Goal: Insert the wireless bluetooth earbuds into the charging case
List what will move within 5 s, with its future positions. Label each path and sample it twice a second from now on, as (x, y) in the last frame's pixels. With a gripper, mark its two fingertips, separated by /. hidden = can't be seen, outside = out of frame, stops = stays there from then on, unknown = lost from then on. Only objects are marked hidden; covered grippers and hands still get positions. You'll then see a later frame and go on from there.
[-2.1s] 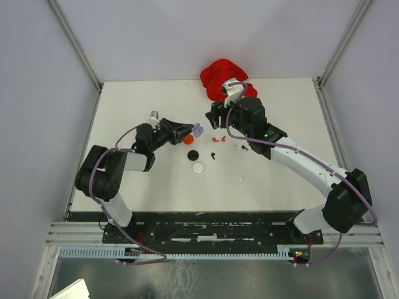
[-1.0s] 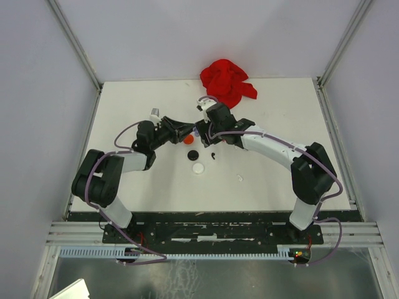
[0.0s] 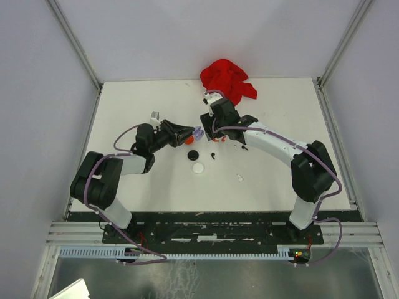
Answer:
purple charging case: (198, 133) (195, 124) (198, 126) (198, 125) (198, 125) (196, 129) (184, 125) (176, 130) (173, 134) stops
robot's left gripper: (194, 131)/(194, 129) (190, 123)/(189, 121) (193, 127)/(192, 124) (193, 127)/(192, 124) (193, 127)/(192, 125) (191, 133)/(190, 130) (177, 128)/(178, 125) (171, 132)/(172, 129) (167, 135)/(168, 133) (164, 139)/(168, 131) (163, 137)/(167, 129)
robot's right gripper: (207, 133)/(220, 128) (207, 143)/(220, 138) (196, 133)/(209, 126) (197, 134)/(210, 126) (201, 130)/(215, 123) (207, 128)/(221, 122) (207, 132)/(222, 126) (193, 142)/(207, 135) (185, 144)/(198, 137) (183, 142)/(197, 135) (187, 143)/(200, 135)

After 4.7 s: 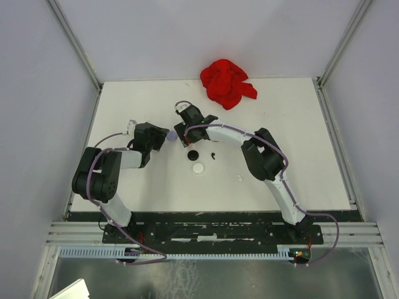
orange charging case: (190, 139) (191, 138) (197, 134) (199, 133) (199, 132) (198, 133) hidden hidden (197, 134) stops
robot's left gripper: (163, 139)/(167, 130) (162, 139)/(166, 130) (162, 140)/(166, 131) (164, 140)/(168, 131) (165, 138)/(169, 130) (165, 137)/(169, 129) (166, 137)/(169, 129) (171, 134)/(175, 127) (182, 130)/(184, 124) (186, 131)/(189, 126) (194, 134)/(196, 130)
robot's right gripper: (185, 143)/(198, 136) (189, 140)/(203, 133) (201, 139)/(215, 132) (200, 140)/(214, 133) (193, 137)/(207, 130) (192, 138)/(204, 131) (194, 136)/(202, 131) (198, 137)/(206, 132) (195, 135)/(202, 128) (197, 142)/(203, 134) (197, 142)/(203, 134)

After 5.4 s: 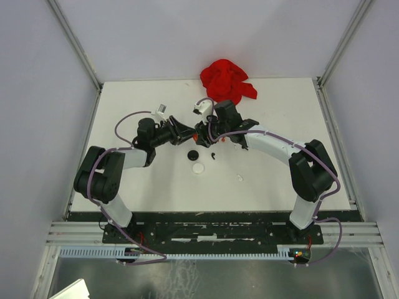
orange charging case: (198, 136) (198, 136) (199, 137) (200, 137) (200, 135) (191, 127) (187, 127) stops
robot's left gripper: (195, 134)/(197, 131) (196, 134)/(197, 133) (197, 135)/(198, 133) (197, 134)/(198, 133) (198, 132)/(199, 131) (189, 125)/(190, 123) (184, 124)/(184, 123) (183, 124)/(183, 123) stops
robot's right gripper: (197, 142)/(203, 135) (197, 142)/(203, 135) (196, 142)/(209, 129) (203, 132)/(219, 123) (204, 140)/(220, 132) (210, 139)/(227, 131) (211, 136)/(224, 128) (215, 143)/(227, 133) (213, 141)/(225, 131) (214, 136)/(226, 126) (213, 135)/(225, 127)

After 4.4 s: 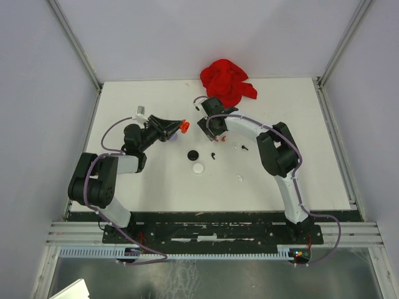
robot's right gripper: (213, 136)/(225, 127) (214, 134)/(226, 126) (213, 136)/(221, 131) (213, 138)/(221, 134) (214, 139)/(220, 135) (215, 139)/(221, 135) (214, 136)/(220, 133) stops

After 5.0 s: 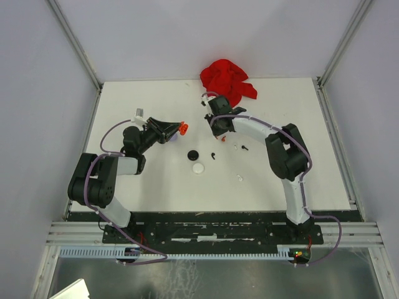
orange charging case: (183, 128) (184, 128) (188, 128) (191, 124) (191, 122) (191, 124) (193, 125) stops
orange earbud: (216, 136) (205, 125) (197, 118) (195, 118) (194, 119) (194, 119) (195, 120) (195, 121) (195, 121) (196, 122) (196, 125)
robot's left gripper: (180, 126)/(180, 124) (180, 126)/(180, 124) (184, 126)/(183, 124) (188, 121)/(188, 119) (188, 119)/(187, 117) (189, 122)/(188, 120) (190, 123)/(189, 120) (190, 122)/(189, 120) (190, 121)/(189, 119) (189, 121)/(188, 119) (189, 125)/(188, 123)
robot's right gripper: (215, 133)/(216, 132) (203, 117)/(205, 116) (197, 113)/(198, 112) (195, 117)/(196, 115) (195, 119)/(196, 118) (195, 119)/(196, 118) (195, 119)/(196, 118) (195, 119)/(196, 118) (196, 121)/(197, 119) (193, 125)/(200, 115) (205, 105)/(217, 99)

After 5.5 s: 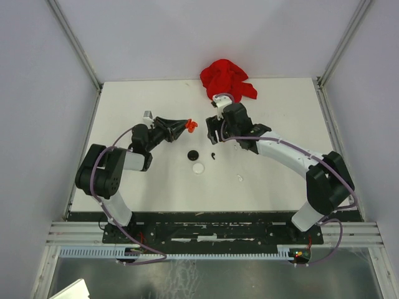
robot's right gripper: (209, 135)/(223, 129) (201, 136)/(215, 129) (201, 133)/(215, 127) (203, 129)/(217, 123) (219, 132)/(233, 128) (219, 141)/(232, 137) (216, 145)/(228, 141) (212, 143)/(224, 140) (206, 141)/(218, 138) (204, 142)/(216, 139) (202, 144)/(213, 140)

